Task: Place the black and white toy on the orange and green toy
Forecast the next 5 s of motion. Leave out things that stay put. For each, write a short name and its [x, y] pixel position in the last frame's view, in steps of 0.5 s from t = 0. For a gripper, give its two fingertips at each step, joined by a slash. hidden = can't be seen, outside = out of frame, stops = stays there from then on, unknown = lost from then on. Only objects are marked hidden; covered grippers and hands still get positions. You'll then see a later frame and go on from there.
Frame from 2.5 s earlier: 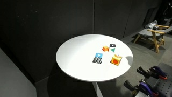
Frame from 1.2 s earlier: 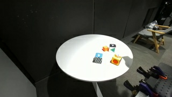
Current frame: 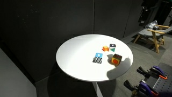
gripper: [140, 23]/[140, 26] [131, 26]/[131, 30] [126, 28]/[127, 31] [122, 28]/[123, 32] [121, 29]/[122, 32] [121, 29]/[122, 33] [120, 31]/[121, 34] [118, 34]/[119, 38] [116, 37]/[117, 41] [115, 39]/[116, 42] [115, 40]/[116, 44]

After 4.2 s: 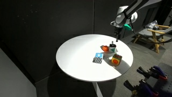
gripper: [115, 38]/[117, 42] [115, 39]/[116, 43] [114, 41]/[116, 45] [114, 43]/[115, 47] [113, 44]/[115, 48] [113, 44]/[115, 48] [113, 45]/[115, 48] [113, 46]/[114, 47] [113, 46]/[113, 46] [114, 45]/[115, 45] [117, 45]/[117, 45]

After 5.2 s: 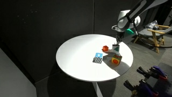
black and white soft cube with green triangle: [116, 48] [117, 50] [117, 47] [118, 46] [119, 47] [120, 49] [121, 52] [121, 53] [121, 52] [120, 51] [120, 50]
gripper: [117, 45]/[117, 46] [119, 47]/[119, 47] [119, 44]/[119, 44] [120, 43]/[120, 43] [122, 43]/[122, 43] [123, 45]/[123, 45] [123, 48]/[124, 48] [124, 49]/[124, 49] [124, 49]/[124, 49] [123, 47]/[123, 47] [122, 46]/[122, 46]

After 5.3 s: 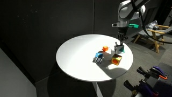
black and white soft cube with green triangle: [119, 49] [120, 48] [121, 49] [121, 51] [121, 52] [120, 53] stops
gripper: [122, 45]/[122, 45] [122, 44]/[122, 45] [123, 45]/[123, 45] [123, 47]/[123, 47] [123, 47]/[124, 47] [122, 45]/[124, 46] [120, 42]/[121, 45] [122, 44]/[120, 48] [126, 45]/[124, 49] [131, 43]/[129, 47] [137, 39]/[135, 44]

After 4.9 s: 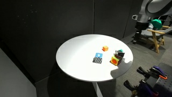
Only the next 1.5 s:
gripper: [136, 40]/[134, 44] [141, 37]/[139, 41] [142, 34]/[140, 38] [142, 34]/[140, 37]

